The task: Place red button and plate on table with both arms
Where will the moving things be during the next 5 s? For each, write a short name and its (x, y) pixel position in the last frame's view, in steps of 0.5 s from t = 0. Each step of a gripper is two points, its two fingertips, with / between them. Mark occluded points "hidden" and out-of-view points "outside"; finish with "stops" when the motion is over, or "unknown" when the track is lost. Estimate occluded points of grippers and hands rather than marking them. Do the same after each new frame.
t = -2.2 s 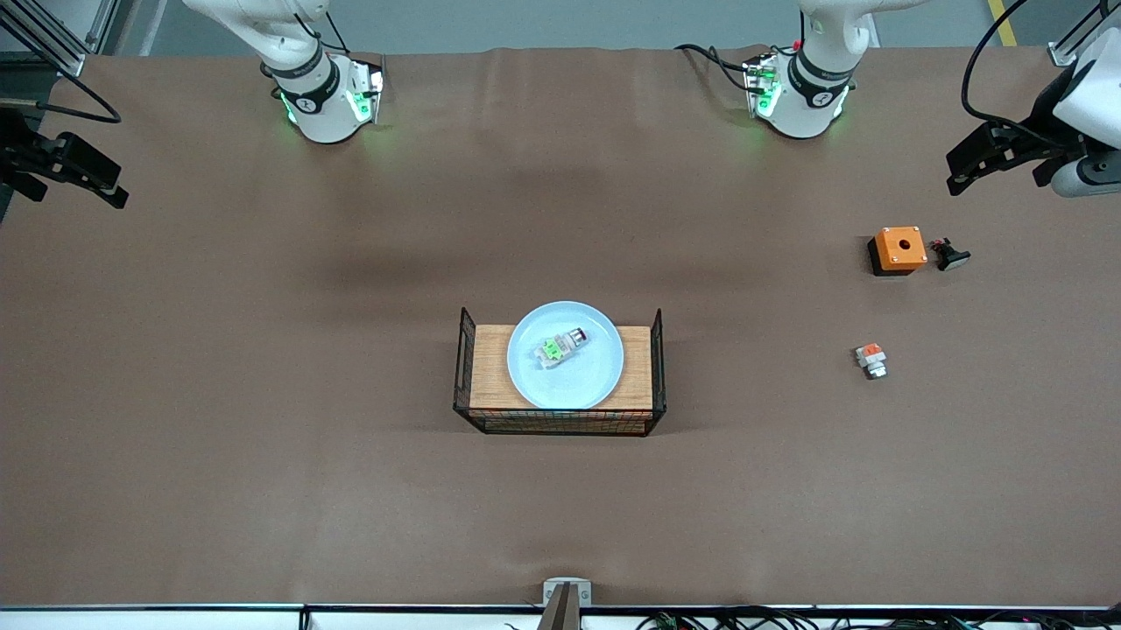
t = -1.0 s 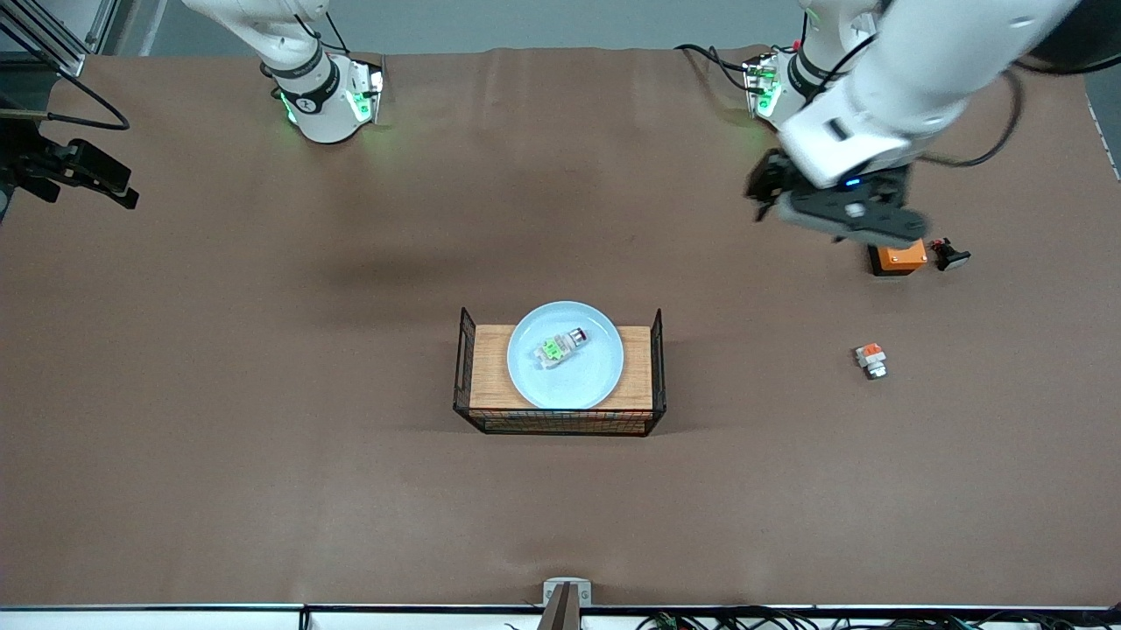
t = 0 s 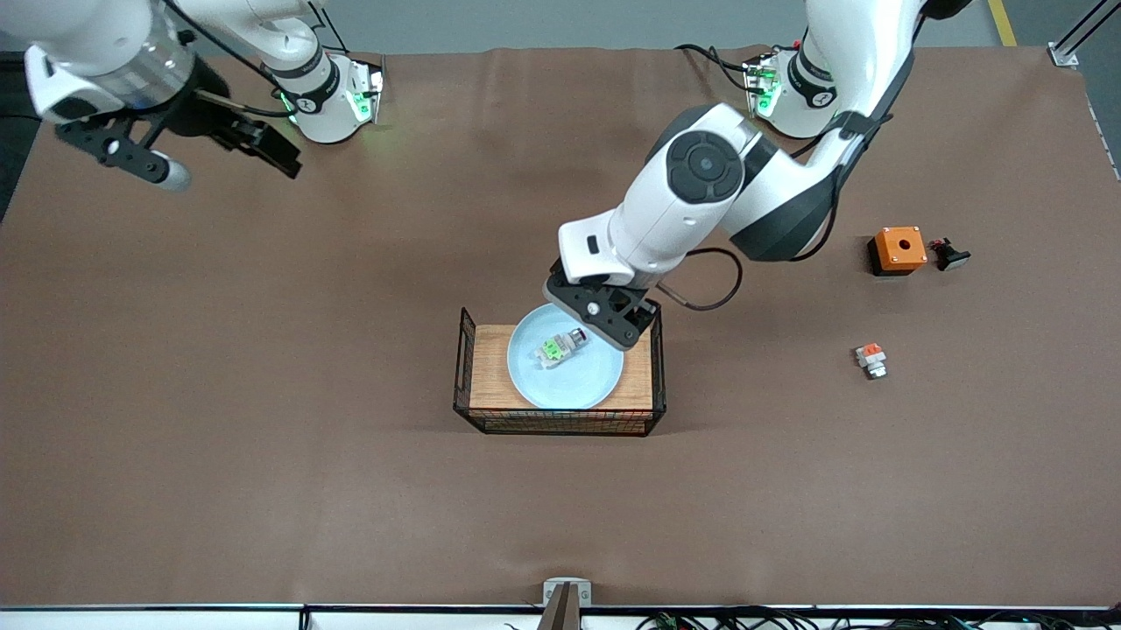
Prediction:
push button with green and white body: (562, 347) (562, 347) (562, 347) (562, 347) (562, 347) hidden (632, 317) (781, 335) (931, 355) (937, 367) (934, 367)
robot's left gripper: (564, 290)/(611, 325) (549, 308)/(592, 340) (541, 323)/(581, 352) (537, 331)/(571, 357) (541, 336)/(569, 358) (541, 337)/(559, 351) (604, 305)/(631, 317) (807, 332)/(838, 335) (920, 350)/(945, 344) (920, 368)/(940, 362) (919, 371)/(937, 364)
robot's right gripper: (234, 147)/(293, 171) (334, 144)/(377, 185) (387, 153)/(426, 197) (386, 155)/(425, 199) (387, 156)/(426, 201) (382, 159)/(420, 205) (392, 156)/(431, 200) (489, 169)/(511, 219) (532, 212)/(543, 264) (545, 254)/(555, 305) (558, 271)/(568, 318)

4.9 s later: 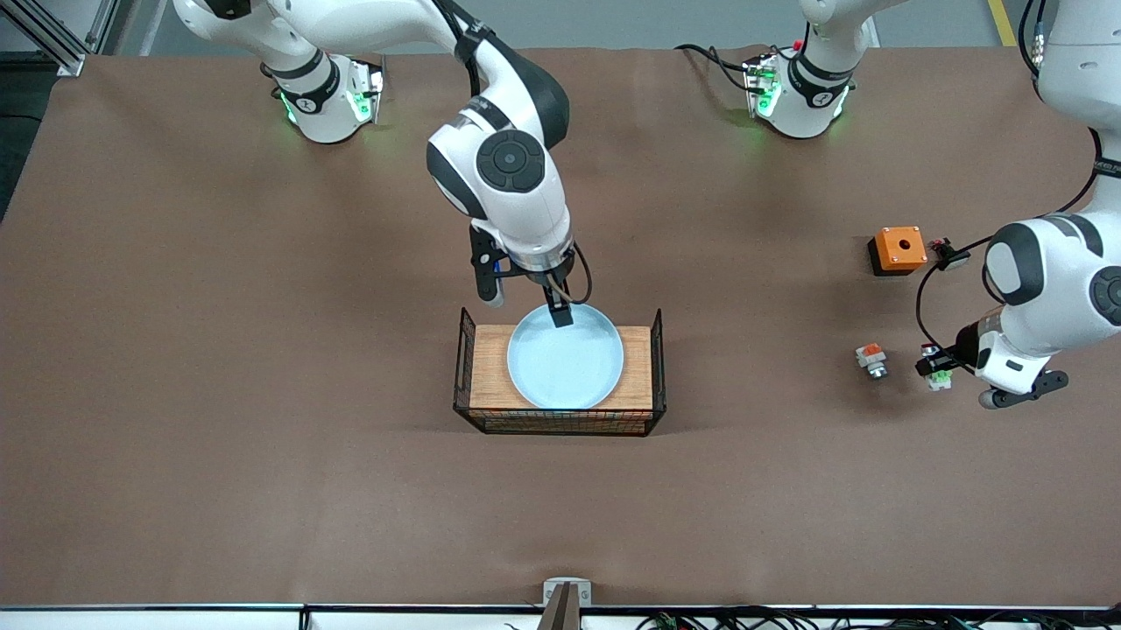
light blue plate: (566, 355) (566, 355) (566, 355) (566, 355) (566, 355) (574, 357) (575, 358) (564, 346) (539, 325) (471, 305) (394, 305)
robot's left gripper: (921, 370)/(939, 364) (916, 370)/(935, 364) (916, 368)/(946, 363) (935, 382)/(985, 375) (964, 358)/(1020, 348) (995, 318)/(1060, 306) (989, 286)/(1058, 272) (990, 272)/(1061, 259) (967, 271)/(1039, 261) (995, 248)/(1072, 237) (962, 218)/(1039, 210)
robot's right gripper: (555, 269)/(565, 317) (565, 277)/(573, 314) (562, 286)/(568, 315) (559, 291)/(565, 317) (560, 303)/(563, 317) (565, 310)/(566, 311) (564, 311)/(564, 313) (557, 302)/(557, 303) (534, 268)/(534, 269) (446, 238)/(446, 240) (354, 256)/(355, 257)

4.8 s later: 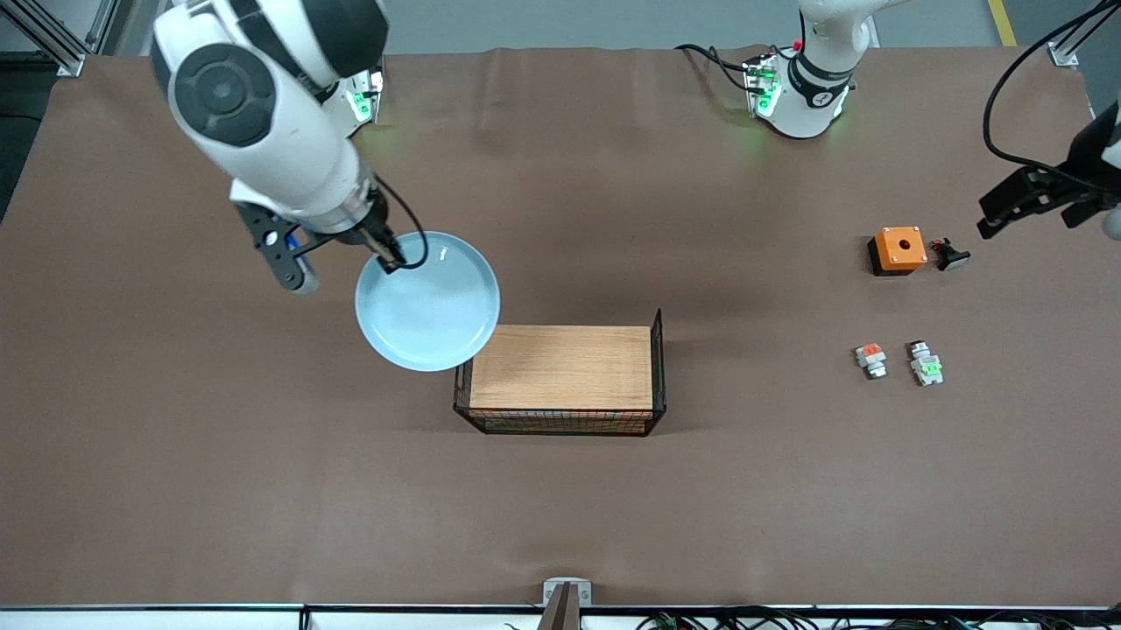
light blue plate: (427, 301) (356, 312) (292, 338) (273, 341) stops
robot's left gripper: (985, 232)/(1062, 222) (955, 204)/(1033, 196) (954, 203)/(1031, 195) (952, 204)/(1029, 196) (954, 205)/(1031, 197) (957, 207)/(1034, 198) (960, 209)/(1037, 200) (966, 211)/(1043, 202) (966, 212)/(1043, 202) (970, 211)/(1046, 202) (978, 211)/(1055, 201)
robot's right gripper: (393, 245)/(394, 247) (306, 273)/(307, 274) (238, 312)/(239, 312) (220, 326)/(221, 326) (221, 338)/(223, 338) (223, 341)/(224, 341) (226, 346)/(227, 345) (214, 352)/(235, 351) (188, 349)/(231, 351) (177, 325)/(225, 331) (152, 272)/(209, 280)

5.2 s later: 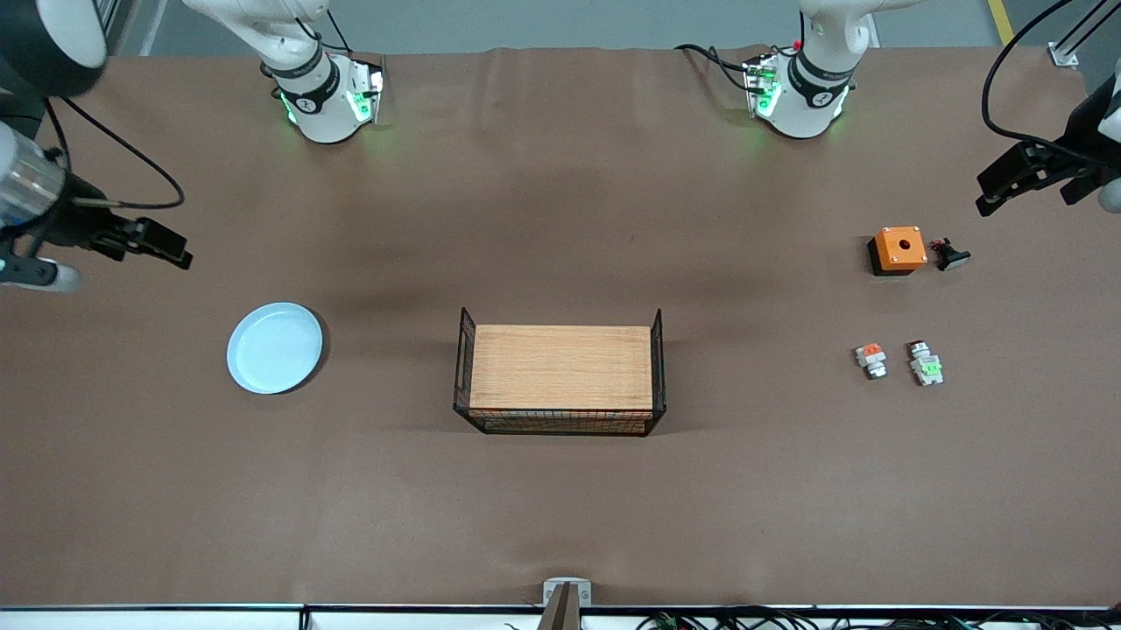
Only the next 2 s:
robot's left gripper: (983, 210)/(1061, 199) (1013, 209)/(1092, 195) (1001, 203)/(1080, 190) (996, 201)/(1075, 189) (957, 196)/(1035, 188)
robot's right gripper: (128, 256)/(189, 264) (82, 237)/(148, 244) (59, 229)/(127, 236) (48, 227)/(117, 234) (49, 225)/(118, 232)

